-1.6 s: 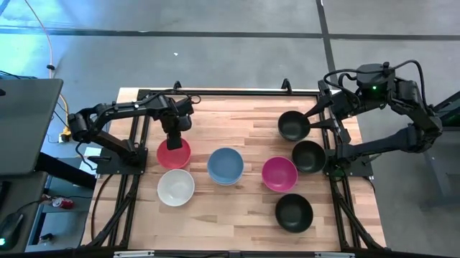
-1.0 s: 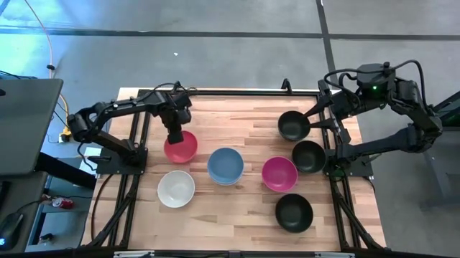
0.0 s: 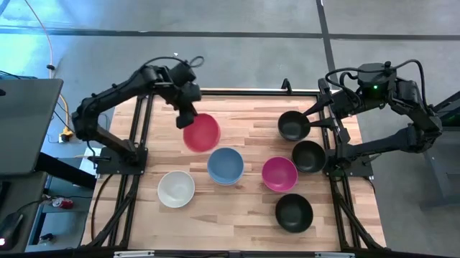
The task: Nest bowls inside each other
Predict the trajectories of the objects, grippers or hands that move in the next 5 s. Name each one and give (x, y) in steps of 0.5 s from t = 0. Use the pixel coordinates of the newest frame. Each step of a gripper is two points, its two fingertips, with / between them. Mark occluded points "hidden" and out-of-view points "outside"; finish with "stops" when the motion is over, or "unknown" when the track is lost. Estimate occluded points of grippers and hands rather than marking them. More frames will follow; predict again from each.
red bowl: (201, 133) (214, 147) (224, 159) (225, 162) stops
robot's left gripper: (196, 115)/(196, 115) (221, 134)/(221, 134) (225, 142)/(225, 142) (227, 145)/(227, 145) (227, 146)/(227, 146) (227, 148)/(227, 148) (230, 139)/(229, 146) (220, 117)/(218, 127) (207, 109)/(205, 118) (203, 109)/(201, 118) (207, 104)/(206, 113)
robot's right gripper: (302, 125)/(299, 117) (303, 127)/(300, 119) (305, 130)/(302, 123) (305, 131)/(302, 124) (306, 131)/(302, 124) (306, 132)/(302, 124) (302, 129)/(300, 122) (295, 113)/(297, 107) (296, 103)/(300, 99) (308, 110)/(312, 107) (305, 112)/(309, 109)

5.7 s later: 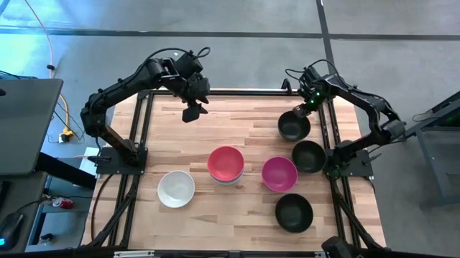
black bowl: (294, 126) (294, 126) (294, 126) (293, 125) (293, 124) (292, 122) (290, 114) (279, 108) (270, 123) (243, 135) (229, 151)
robot's left gripper: (207, 104)/(207, 113) (207, 104)/(207, 113) (207, 104)/(207, 113) (207, 104)/(206, 113) (207, 104)/(206, 113) (207, 105)/(206, 114) (198, 103)/(197, 112) (182, 89)/(182, 98) (169, 90)/(169, 101) (160, 94)/(160, 105) (156, 100)/(157, 111)
robot's right gripper: (302, 114)/(306, 112) (304, 117)/(308, 115) (302, 117)/(306, 115) (303, 120)/(306, 118) (303, 117)/(304, 116) (303, 115)/(303, 115) (302, 105)/(302, 105) (292, 98)/(292, 98) (284, 116)/(284, 116) (256, 125)/(256, 125) (242, 143)/(242, 143)

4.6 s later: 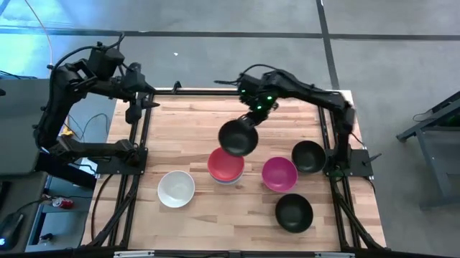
black bowl: (238, 138) (229, 153) (228, 158) (226, 160) stops
robot's right gripper: (250, 127)/(250, 127) (242, 143)/(242, 143) (233, 142)/(233, 142) (232, 147)/(232, 147) (234, 146)/(234, 146) (234, 145)/(234, 145) (233, 145)/(233, 145) stops

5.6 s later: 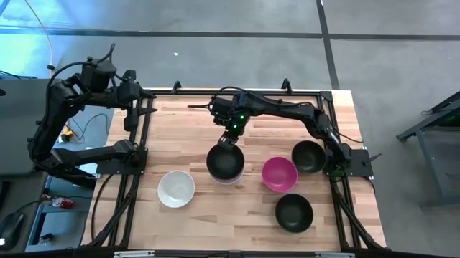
robot's left gripper: (156, 99)/(157, 110) (155, 100)/(156, 111) (155, 100)/(156, 111) (155, 100)/(156, 111) (156, 106)/(156, 117) (161, 122)/(160, 132) (164, 132)/(163, 141) (166, 142)/(165, 151) (172, 153)/(171, 162) (173, 164)/(172, 173) (179, 168)/(178, 176)
robot's right gripper: (229, 142)/(230, 140) (227, 143)/(228, 142) (216, 142)/(217, 140) (214, 150)/(215, 148) (226, 139)/(227, 136) (245, 135)/(245, 132) (244, 126)/(244, 122) (239, 104)/(238, 100) (245, 91)/(245, 87) (241, 88)/(240, 84) (239, 86)/(239, 81)

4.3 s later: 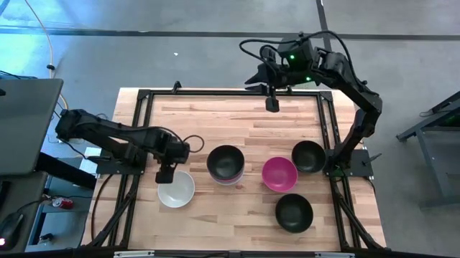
white bowl: (176, 189) (176, 189) (176, 189) (175, 189) (175, 188) (177, 176) (189, 159) (208, 152) (224, 153) (227, 156) (229, 161)
robot's left gripper: (174, 163)/(172, 172) (178, 167)/(177, 176) (180, 167)/(179, 176) (180, 169)/(180, 175) (178, 172)/(178, 173) (178, 160)/(178, 160) (187, 138)/(187, 138) (209, 136)/(209, 136) (226, 137)/(226, 137) (229, 141)/(229, 141) (231, 146)/(231, 146)
robot's right gripper: (245, 89)/(245, 85) (240, 87)/(239, 82) (239, 86)/(239, 81) (241, 89)/(240, 84) (241, 89)/(240, 84) (244, 90)/(243, 85) (247, 86)/(247, 82) (254, 90)/(253, 85) (262, 94)/(261, 89) (268, 96)/(267, 92) (271, 97)/(270, 93)

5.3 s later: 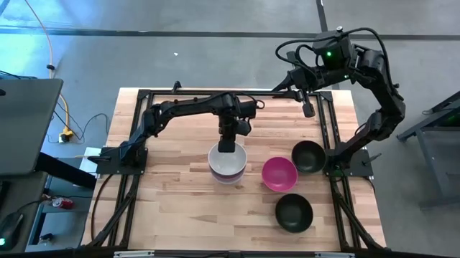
robot's left gripper: (228, 144)/(228, 144) (229, 142)/(229, 145) (223, 132)/(221, 139) (195, 102)/(194, 113) (174, 104)/(173, 116) (172, 107)/(171, 119) (158, 103)/(157, 115) stops
robot's right gripper: (272, 97)/(271, 93) (272, 98)/(271, 94) (273, 99)/(272, 94) (280, 100)/(280, 96) (280, 119)/(280, 116) (282, 139)/(283, 136) (282, 151)/(282, 148) (280, 156)/(280, 153) stops

